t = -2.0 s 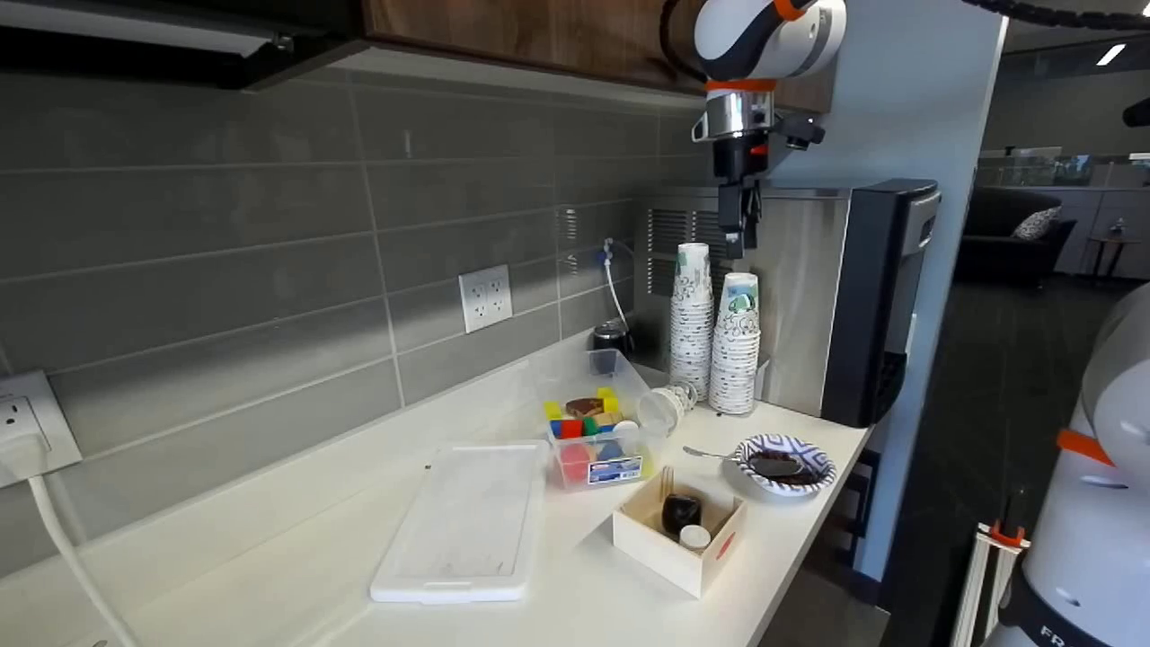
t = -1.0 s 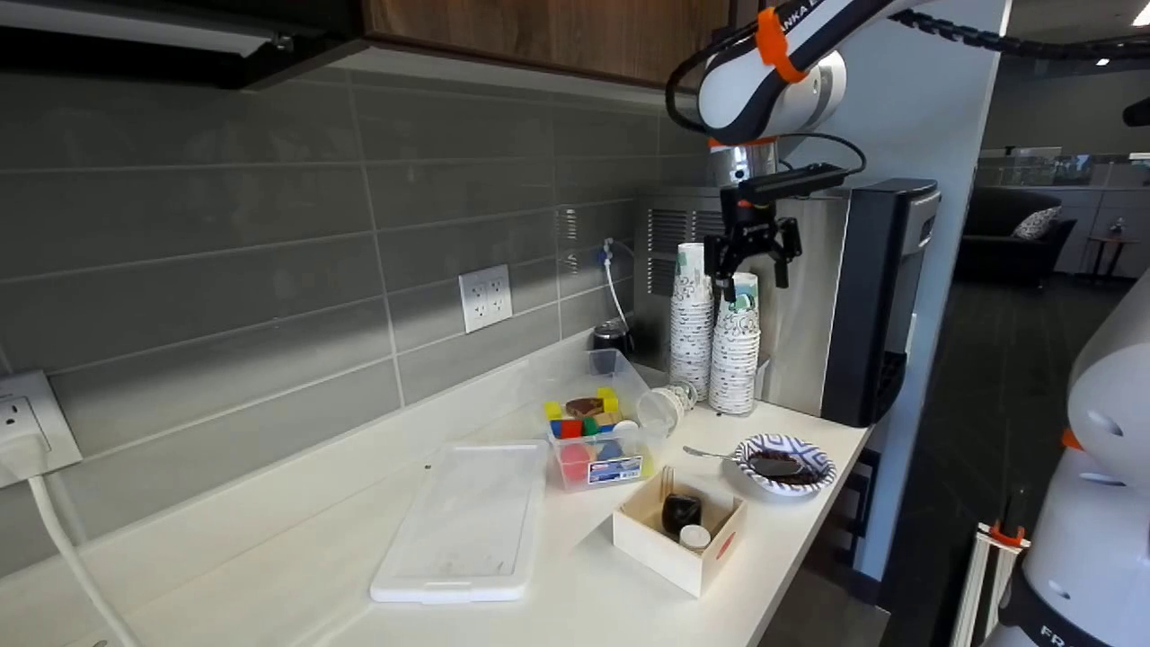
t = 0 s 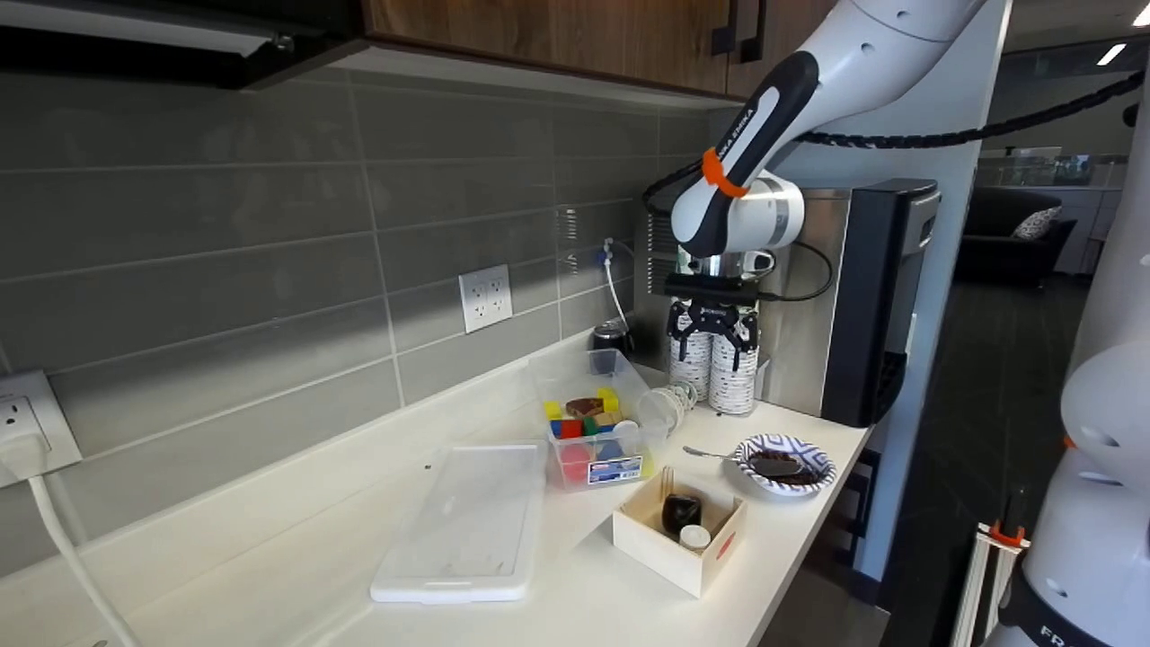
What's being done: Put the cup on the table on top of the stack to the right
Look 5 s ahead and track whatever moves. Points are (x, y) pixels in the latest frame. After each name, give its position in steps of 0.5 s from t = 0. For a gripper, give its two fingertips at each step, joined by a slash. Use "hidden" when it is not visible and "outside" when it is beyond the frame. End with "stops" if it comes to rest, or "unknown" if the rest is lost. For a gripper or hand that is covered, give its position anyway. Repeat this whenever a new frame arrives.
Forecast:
gripper: (735, 368)/(686, 360) (714, 380)/(676, 361) (700, 397)/(671, 374) (688, 405)/(660, 382) (687, 410)/(655, 392) (688, 405)/(654, 389) (696, 417)/(661, 402) (699, 422)/(665, 408) (698, 423)/(671, 413) (700, 423)/(673, 414) (701, 405)/(673, 398)

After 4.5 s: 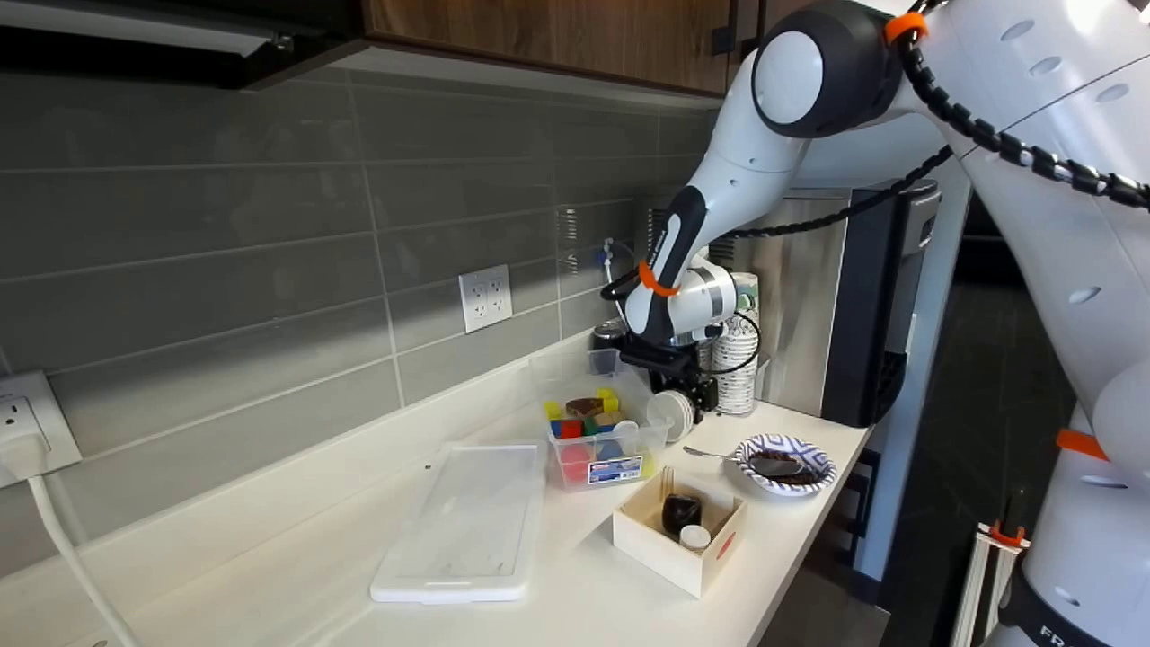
patterned paper cup: (672, 412) (675, 389) (693, 357) (722, 311) (737, 274) (748, 248) (752, 243) (748, 254) (745, 266) (745, 275) (744, 283)
gripper: (700, 422)/(673, 414) (701, 403)/(674, 396) (721, 367)/(690, 364) (751, 317)/(716, 318) (766, 258)/(729, 260) (783, 231)/(748, 229) (790, 215)/(756, 211) (781, 235)/(748, 231) (766, 235)/(734, 230) (759, 228)/(727, 224) (762, 238)/(731, 236)

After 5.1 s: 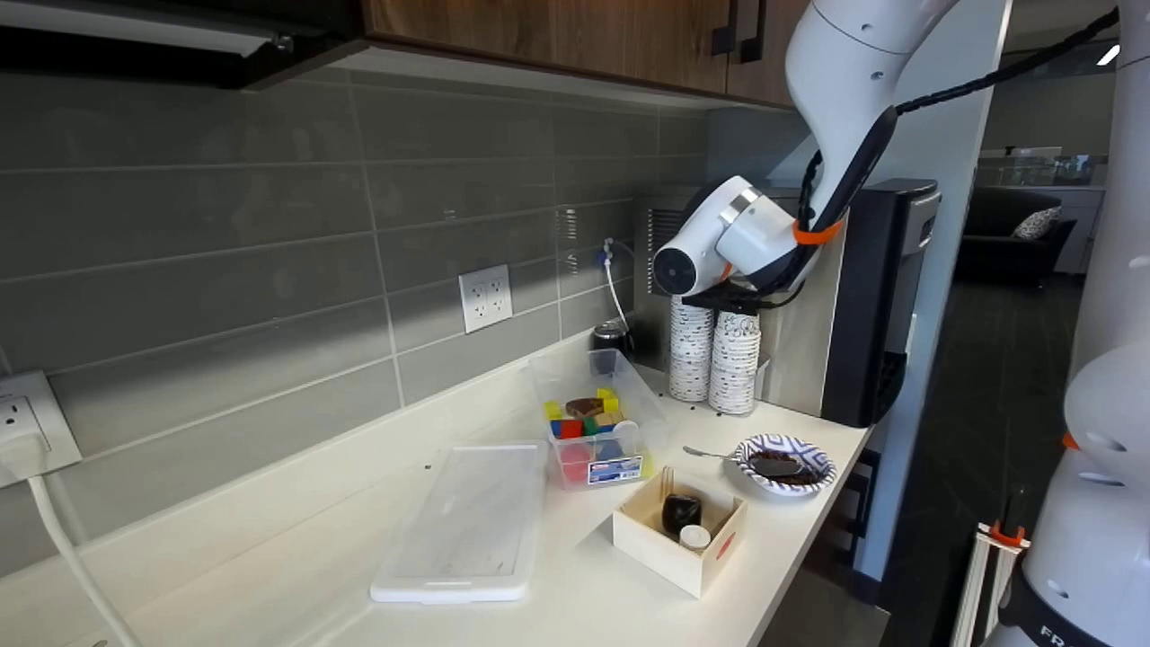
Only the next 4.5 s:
gripper: (762, 240)/(731, 237) (759, 250)/(727, 248) (763, 252)/(719, 249) (762, 248)/(718, 244) (768, 245)/(725, 240) (785, 234)/(743, 223) (788, 235)/(745, 230) (792, 251)/(745, 255) (787, 263)/(736, 276) (786, 280)/(735, 300)

